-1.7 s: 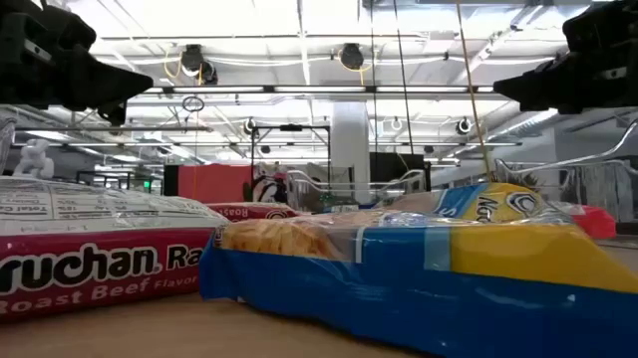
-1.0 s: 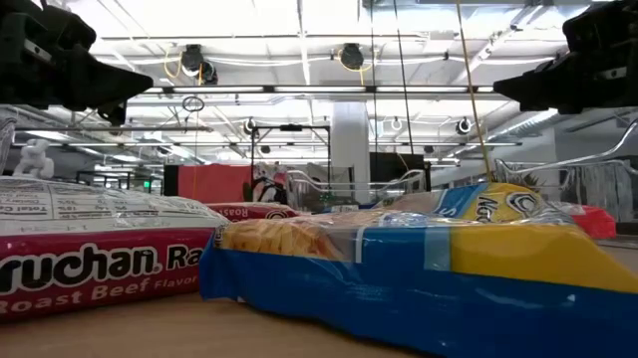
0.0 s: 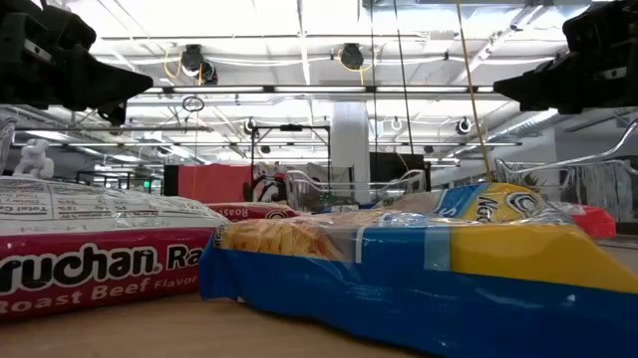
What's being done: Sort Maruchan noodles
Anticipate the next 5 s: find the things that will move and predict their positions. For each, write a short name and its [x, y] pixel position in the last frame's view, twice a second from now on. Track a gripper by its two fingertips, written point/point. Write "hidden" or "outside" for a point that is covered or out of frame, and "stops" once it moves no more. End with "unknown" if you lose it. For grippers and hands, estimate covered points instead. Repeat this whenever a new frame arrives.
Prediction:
robot's right gripper: [498, 100]/[498, 100] [498, 100]/[498, 100] [498, 100]/[498, 100] [498, 100]/[498, 100] [498, 100]/[498, 100] [497, 94]/[497, 94] [490, 80]/[490, 80] [461, 6]/[461, 6] outside [411, 15]/[411, 15] [410, 72]/[410, 72]

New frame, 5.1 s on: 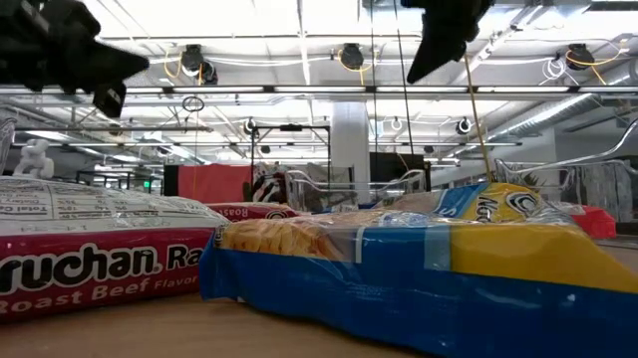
blue and white ramen packet: [367, 217] [367, 217] [367, 217] [367, 217] [367, 217] [367, 217] [367, 217] [367, 217] [367, 217] [370, 214] [387, 194]
robot's left gripper: [148, 62]/[147, 60] outside outside outside [221, 24]/[211, 11] [222, 24]/[212, 12] [229, 12]/outside [230, 8]/outside [233, 1]/outside stops
robot's right gripper: [412, 81]/[412, 81] [416, 121]/[417, 123] [420, 130]/[420, 136] [411, 137]/[407, 140] [408, 172]/[400, 173] [427, 199]/[418, 197] [433, 219]/[422, 215] [422, 218]/[413, 214] [415, 229]/[410, 226] [407, 218]/[406, 218] [401, 175]/[401, 175]

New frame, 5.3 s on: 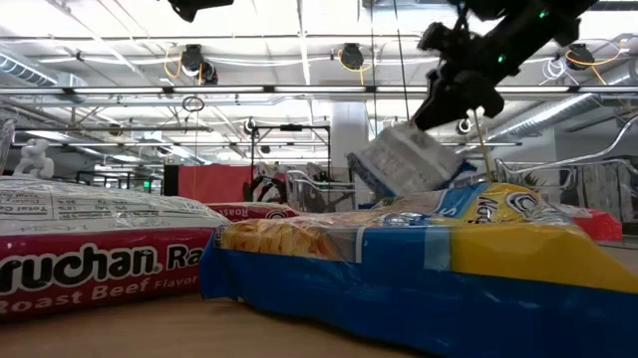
blue and white ramen packet: [409, 166] [409, 121] [402, 79] [401, 53] [401, 37] [402, 35] [405, 35] [398, 40] [382, 48] [367, 57] [325, 82]
robot's left gripper: [233, 1]/outside outside outside [323, 12]/outside [353, 29]/outside [363, 32]/[372, 2] [367, 23]/[370, 11] [367, 22]/[370, 12] [347, 52]/[355, 49] [353, 40]/[361, 39] [315, 64]/[325, 64]
robot's right gripper: [409, 126]/[409, 126] [421, 79]/[421, 79] [412, 37]/[412, 37] [412, 8]/[412, 8] outside outside outside outside outside [458, 30]/[460, 30] [467, 42]/[467, 43]

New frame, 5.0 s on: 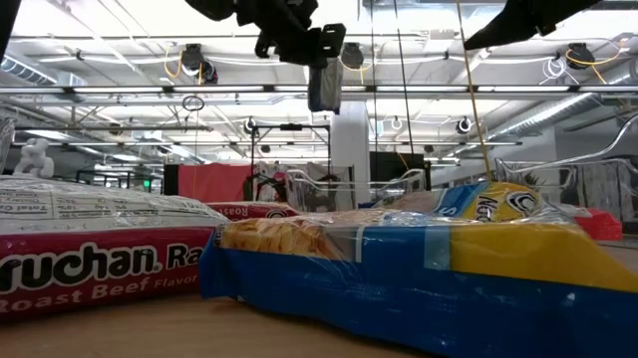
blue and white ramen packet: [325, 82] [320, 127] [315, 167] [316, 171] [315, 177] [310, 187] [312, 188] [313, 189] [323, 187] [344, 216] [344, 216]
robot's left gripper: [315, 64]/[325, 64] [313, 109]/[323, 111] [313, 138]/[323, 141] [314, 145]/[324, 148] [310, 148]/[320, 151] [305, 165]/[315, 167] [307, 167]/[318, 169] [307, 169]/[321, 172] [317, 168]/[336, 170] [336, 142]/[353, 140] [323, 82]/[332, 73]

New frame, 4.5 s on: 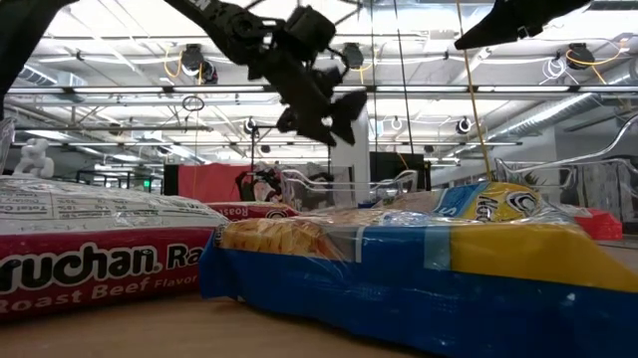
robot's left gripper: [336, 142]/[353, 140] [323, 82]/[332, 73] [266, 81]/[273, 71] [247, 85]/[252, 75] [246, 88]/[251, 76] [234, 101]/[239, 91] [228, 106]/[233, 96] [229, 103]/[233, 92] [229, 103]/[232, 92] [237, 94]/[242, 84] [245, 84]/[250, 72]
robot's right gripper: [457, 42]/[459, 43] [455, 44]/[456, 48] [437, 66]/[438, 70] [388, 101]/[389, 106] [361, 159]/[361, 159] [350, 197]/[349, 192] [344, 219]/[344, 210] [340, 228]/[340, 222] [334, 228]/[334, 224] [334, 203]/[334, 203] [341, 133]/[341, 133]

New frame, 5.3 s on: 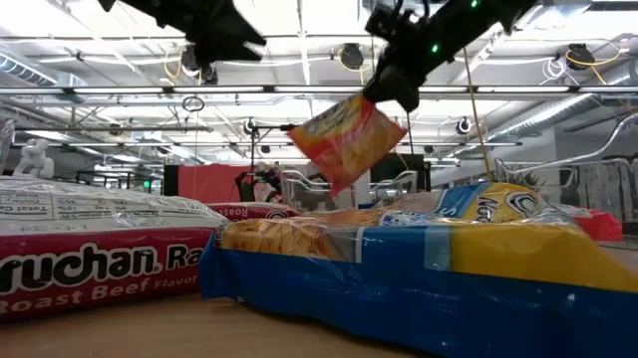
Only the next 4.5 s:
orange chicken ramen packet: [347, 141] [357, 118] [359, 95] [359, 95] [358, 95] [358, 95] [360, 94] [365, 86] [368, 78] [369, 77]
robot's left gripper: [264, 59]/[268, 44] [294, 59]/[300, 45] [306, 66]/[314, 39] [325, 98]/[337, 74] [333, 91]/[340, 76] [334, 88]/[338, 81] [335, 86]/[338, 80] [337, 83]/[339, 76] [340, 72]/[342, 66] [341, 72]/[342, 66]
robot's right gripper: [360, 98]/[360, 98] [367, 76]/[367, 76] [371, 57]/[371, 57] [370, 53]/[370, 53] [370, 53]/[370, 53] [370, 53]/[370, 53] [375, 45]/[376, 44] [411, 19]/[412, 29] [398, 53]/[398, 64] [383, 68]/[383, 77]

